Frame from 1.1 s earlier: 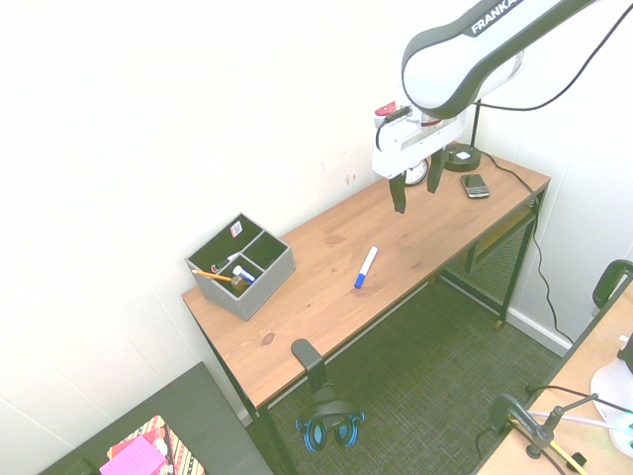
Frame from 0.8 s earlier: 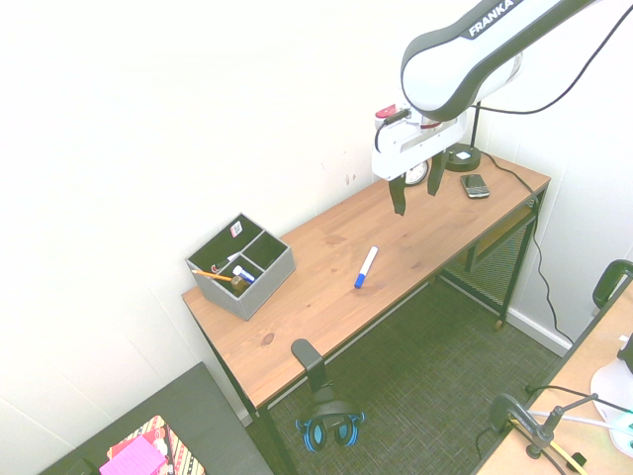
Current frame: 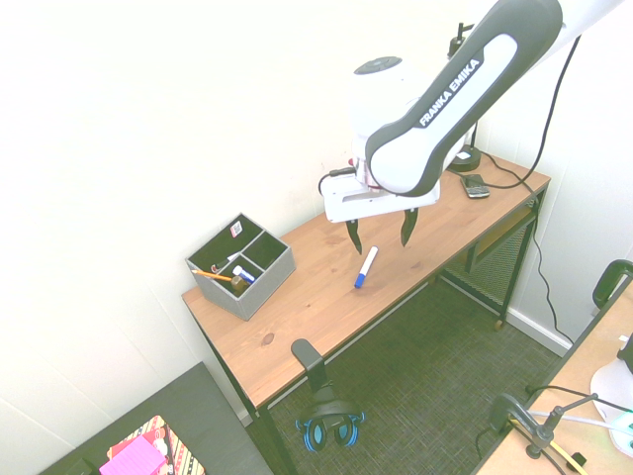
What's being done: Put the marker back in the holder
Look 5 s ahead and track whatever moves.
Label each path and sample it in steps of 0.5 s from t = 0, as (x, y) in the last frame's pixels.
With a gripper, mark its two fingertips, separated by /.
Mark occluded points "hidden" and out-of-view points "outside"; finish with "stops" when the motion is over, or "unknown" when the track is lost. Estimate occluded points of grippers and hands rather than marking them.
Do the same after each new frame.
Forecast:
white marker with blue cap: (366, 267) (366, 267) (366, 267) (365, 267) (363, 267) (337, 258) (281, 231) (266, 248) (268, 257) (268, 261) (271, 265)
robot gripper: (360, 254)/(404, 247) (350, 277)/(390, 273) (352, 280)/(386, 278) (355, 283)/(377, 282) (359, 286)/(367, 286) (334, 276)/(341, 276) (273, 238)/(281, 240) (257, 252)/(266, 256) (259, 262)/(267, 266) (257, 263)/(268, 268) (262, 253)/(285, 260)

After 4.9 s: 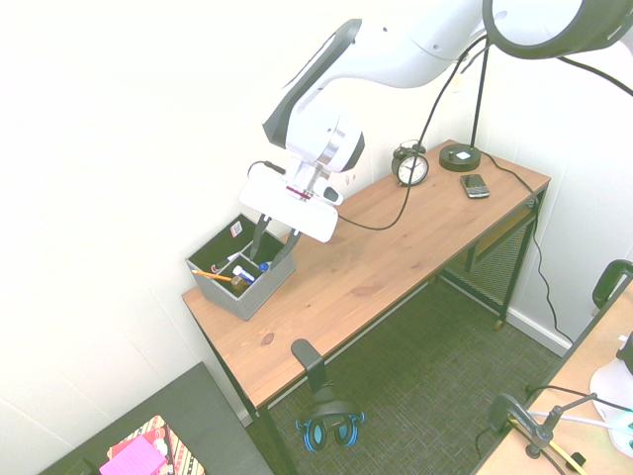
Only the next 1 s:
robot gripper: (251, 259)/(270, 269) (290, 235)/(327, 236) (350, 220)/(377, 204)

